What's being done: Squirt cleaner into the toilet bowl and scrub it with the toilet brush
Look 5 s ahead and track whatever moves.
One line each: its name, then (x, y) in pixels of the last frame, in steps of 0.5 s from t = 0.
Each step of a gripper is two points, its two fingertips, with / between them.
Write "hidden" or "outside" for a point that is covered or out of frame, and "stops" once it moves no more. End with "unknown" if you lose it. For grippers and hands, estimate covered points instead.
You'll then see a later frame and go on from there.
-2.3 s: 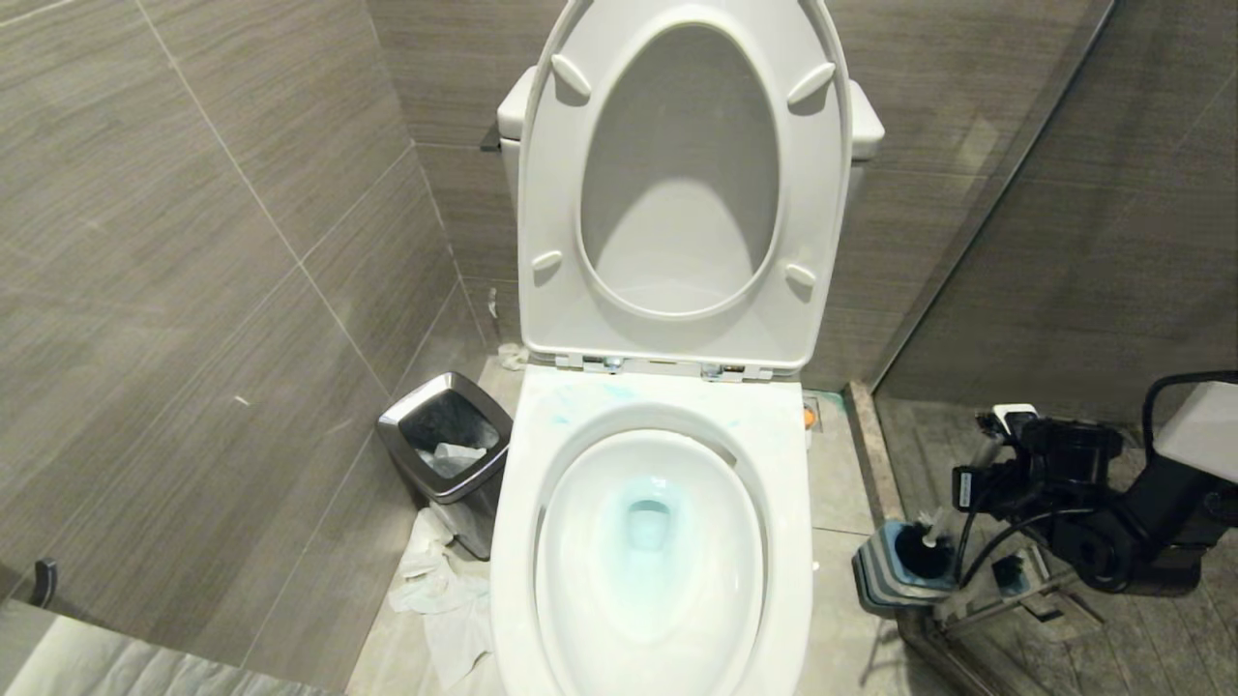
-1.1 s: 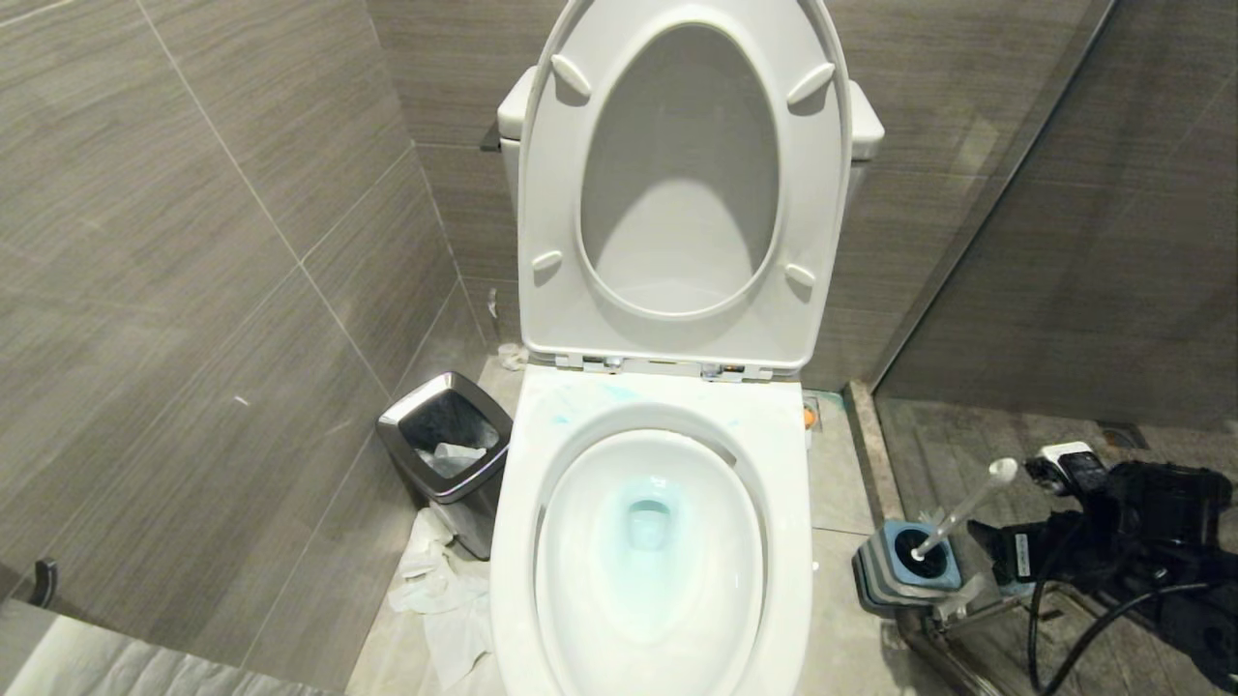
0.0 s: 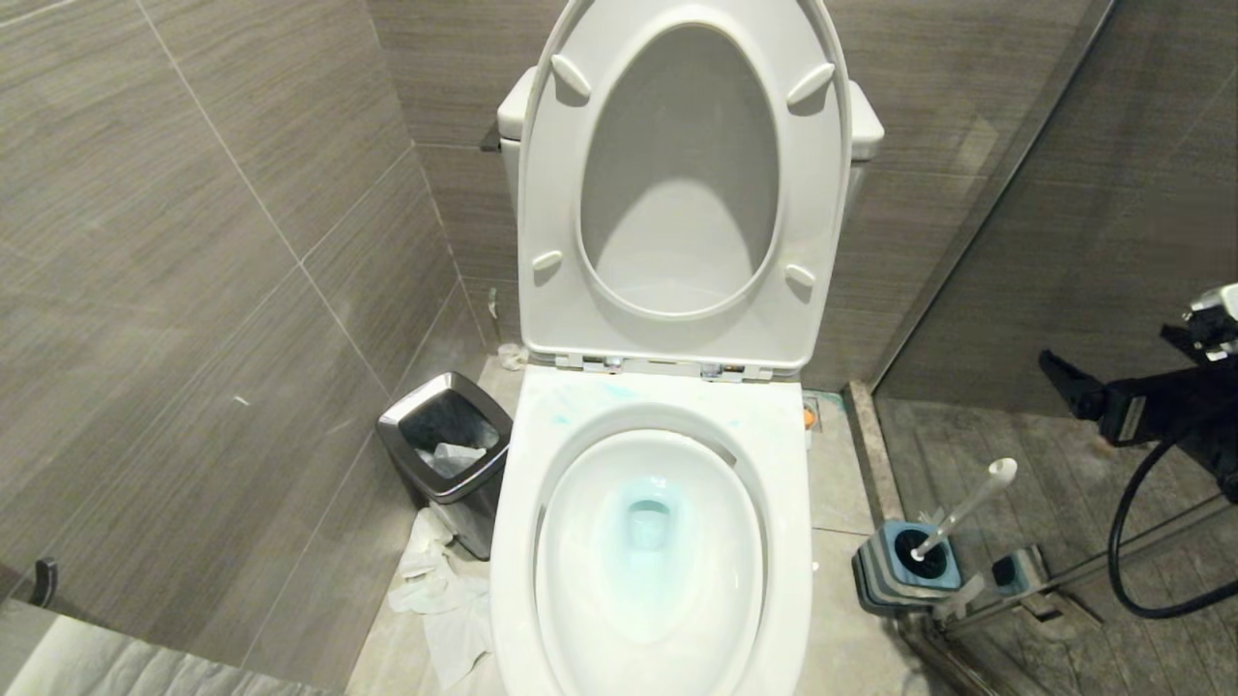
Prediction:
robot's left gripper: outside outside outside outside outside outside outside outside outside outside (159, 50)/(162, 50)
robot's right gripper: (1043, 359)/(1165, 335) (1104, 324)/outside outside outside outside outside outside stops

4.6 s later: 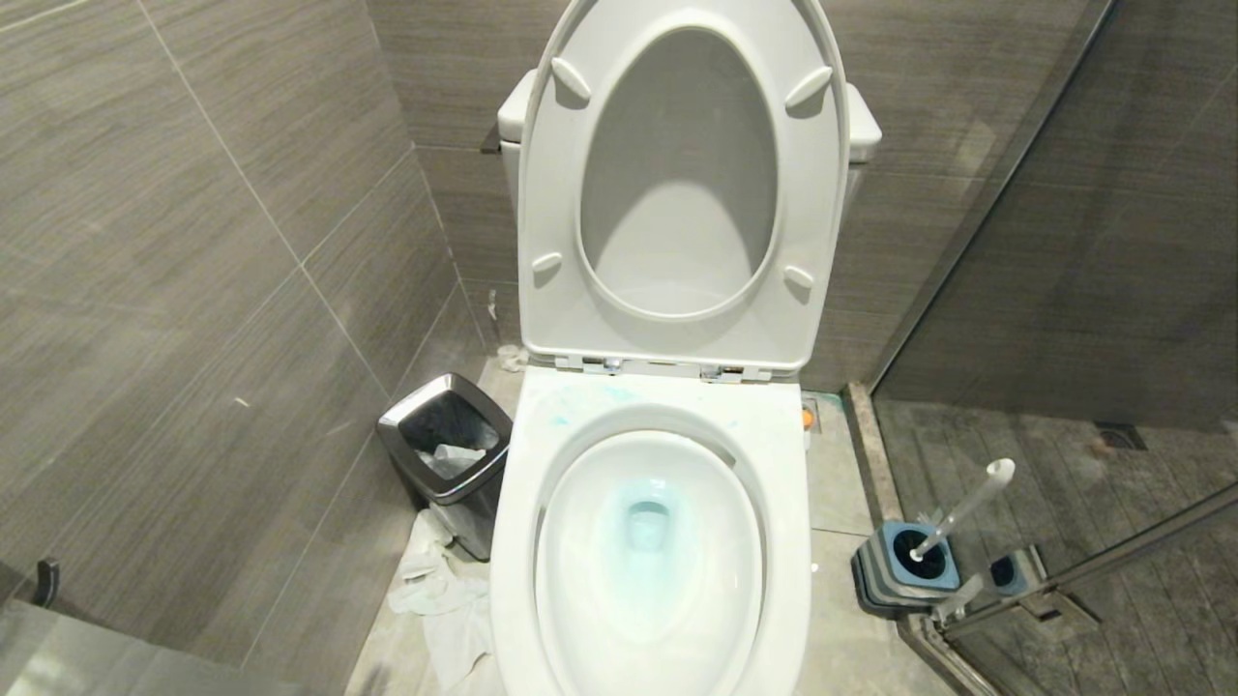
toilet brush with white handle: (950, 526) (950, 526) (953, 522) (965, 508) (986, 494) (1006, 480) stops
white toilet seat: (681, 170) (681, 170) (682, 162) (689, 134) (699, 108) (710, 82) stops
white toilet lid: (681, 164) (681, 164) (682, 157) (689, 128) (699, 102) (710, 75) stops
robot's left gripper: outside (193, 56)/(196, 56) (278, 85)/(281, 85) (252, 20)/(255, 20) outside outside outside outside outside outside (444, 9)/(446, 9)

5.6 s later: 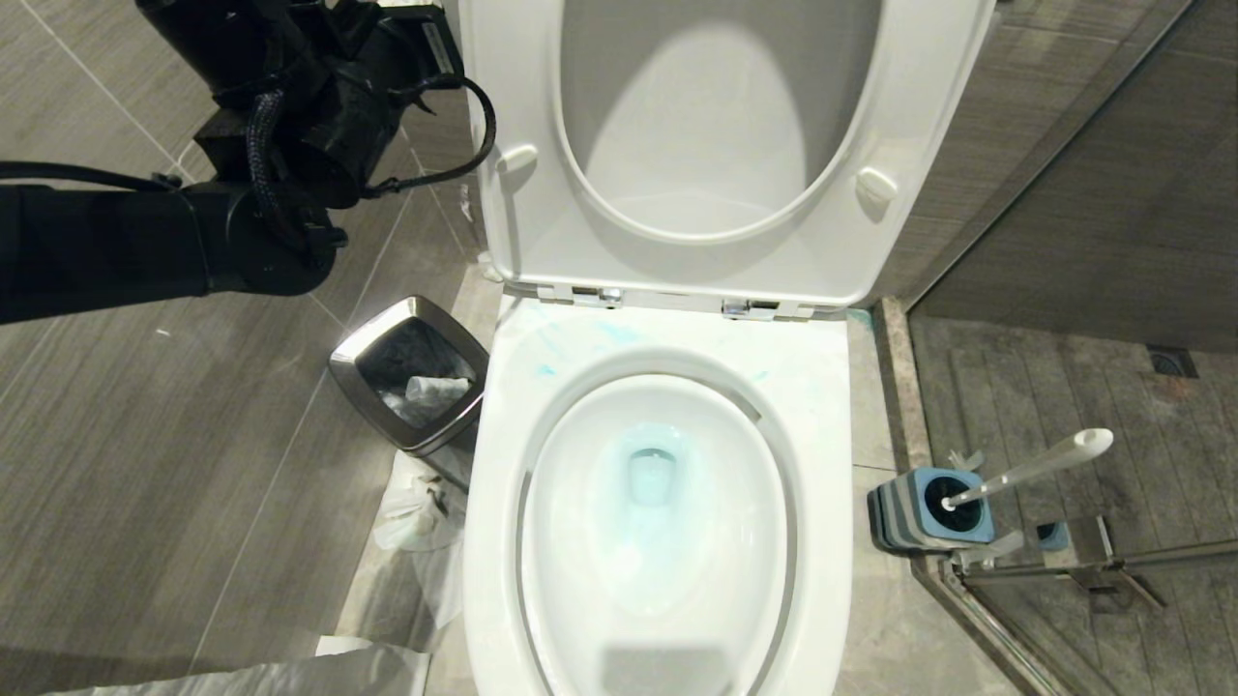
robot's left gripper: (457, 37)/(459, 37) (460, 38)/(463, 38) (465, 32)/(468, 32) (466, 31)/(469, 31) (467, 34)/(470, 34) (473, 53)/(476, 53) (470, 45)/(472, 45) outside outside outside outside

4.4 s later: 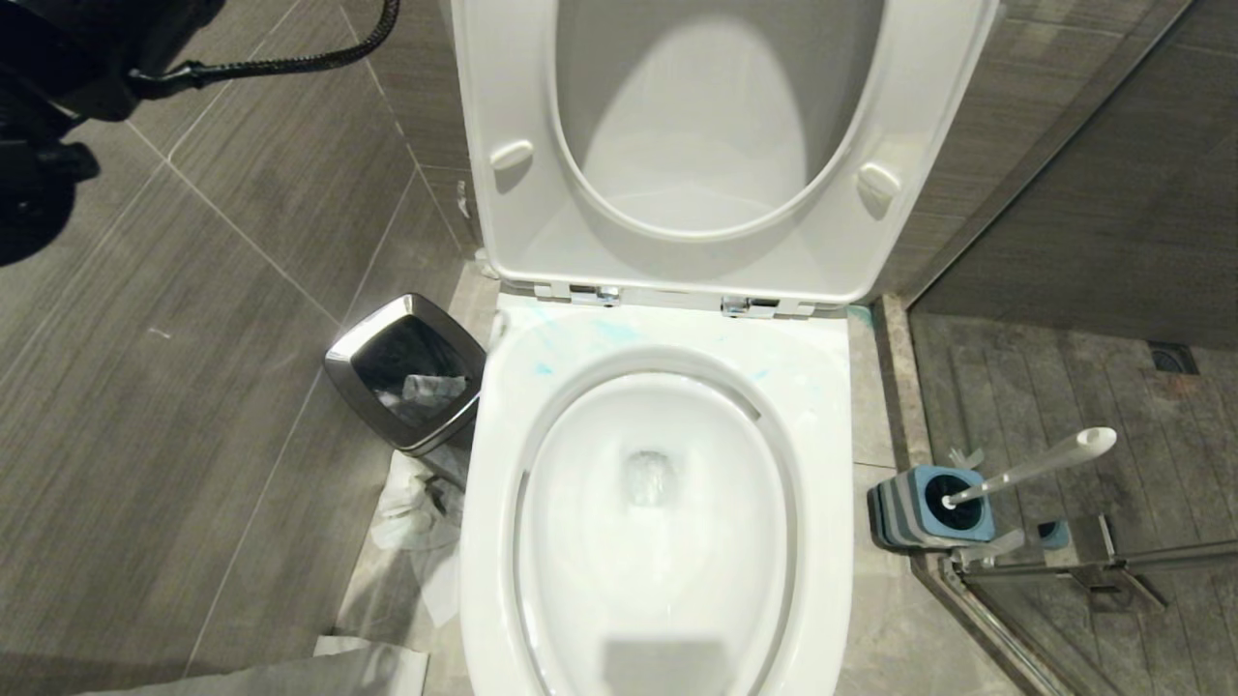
white toilet seat: (712, 77) (712, 77) (712, 77) (712, 77) (712, 77) (712, 77) (712, 77) (714, 78) (719, 80) (742, 111) (782, 270)
white toilet lid: (712, 70) (712, 70) (712, 70) (712, 70) (712, 70) (712, 70) (712, 70) (714, 70) (719, 70) (742, 80) (784, 123)
robot's left gripper: outside outside outside outside outside outside outside outside outside (501, 28)/(504, 27) (352, 157)/(354, 157)

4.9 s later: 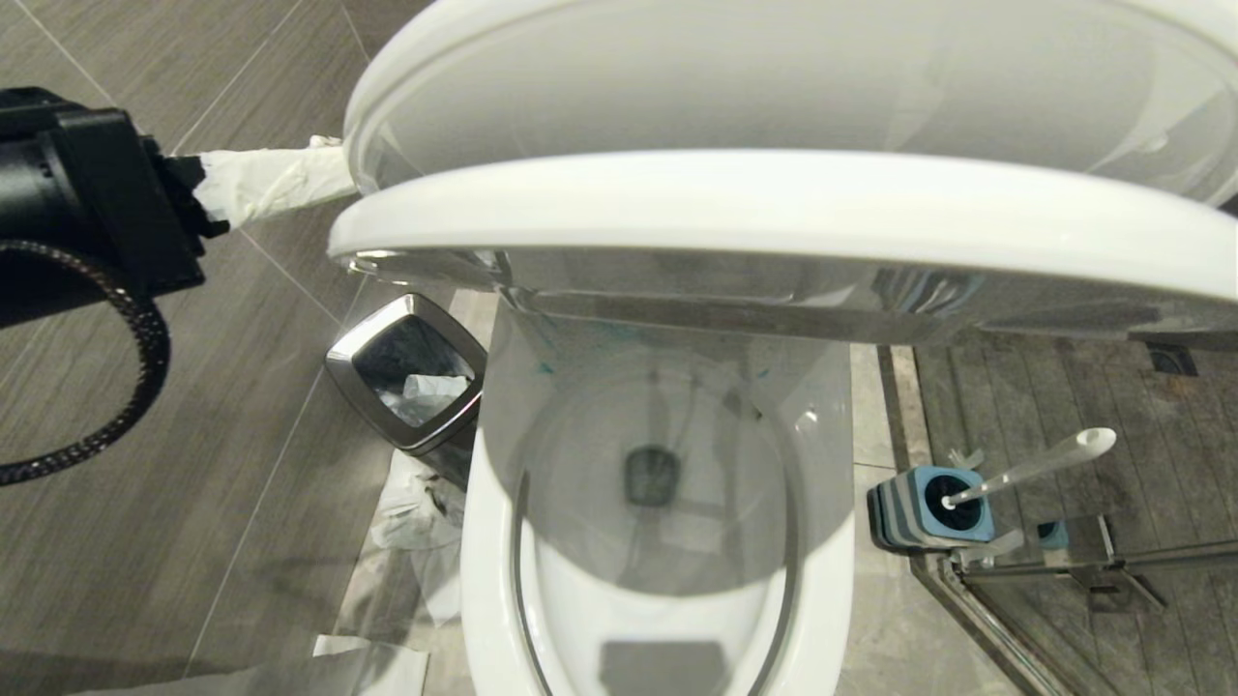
toilet brush with white handle: (1010, 478) hidden (1010, 478) (983, 495) (960, 514) (942, 532) stops
white toilet seat: (783, 247) (771, 418) (748, 477) (709, 452) (684, 438) (673, 440) (669, 454) (669, 467) (669, 478) (668, 501) (666, 524)
white toilet lid: (783, 120) (789, 145) (784, 206) (728, 270) (696, 314) (680, 341) (677, 356) (677, 364) (675, 379) (672, 442) (669, 505)
robot's left gripper: (370, 164)/(372, 164) (268, 207)/(270, 208) (247, 219)/(249, 220) (246, 221)/(248, 222) (257, 247)/(259, 248) (265, 280)/(267, 281) (311, 212)/(313, 212) (426, 259)/(427, 259) (498, 300)/(500, 301) (557, 435)/(559, 436) (563, 516)/(565, 518)

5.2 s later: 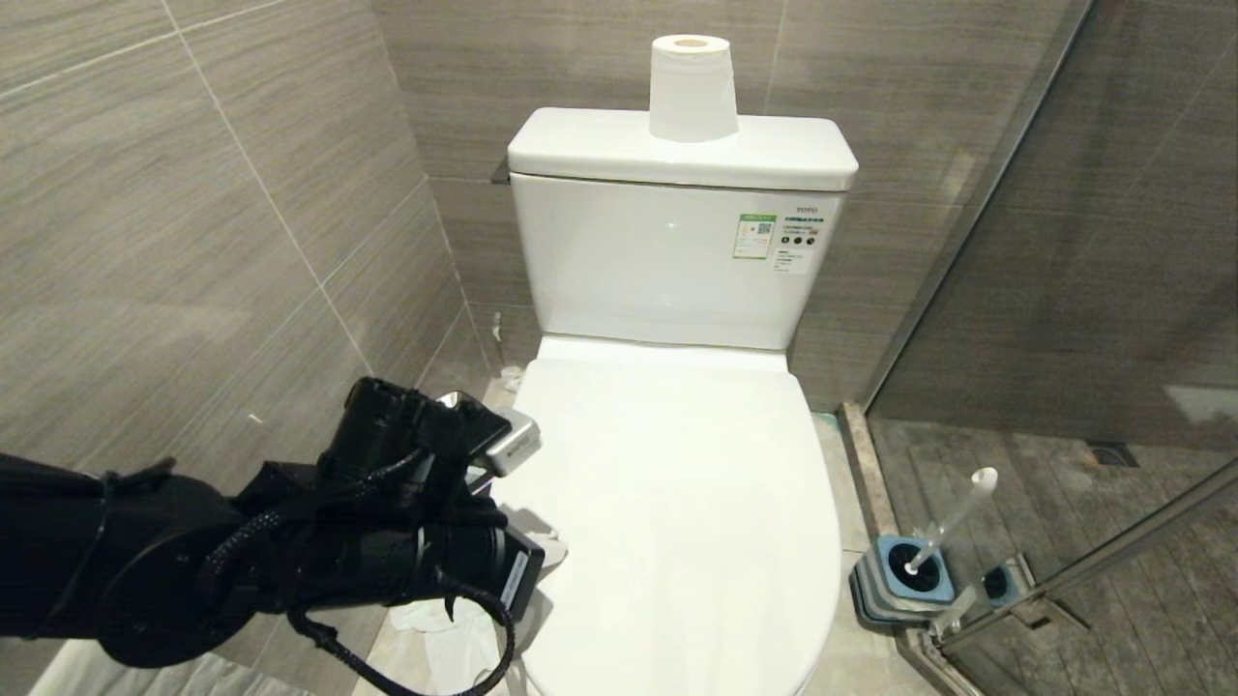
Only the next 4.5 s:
robot's left gripper: (552, 552)/(554, 553) (531, 621)/(533, 622) (539, 634)/(541, 636) (542, 646)/(543, 647) (546, 587)/(547, 588) (449, 347)/(451, 347) (252, 180)/(256, 179) outside stops

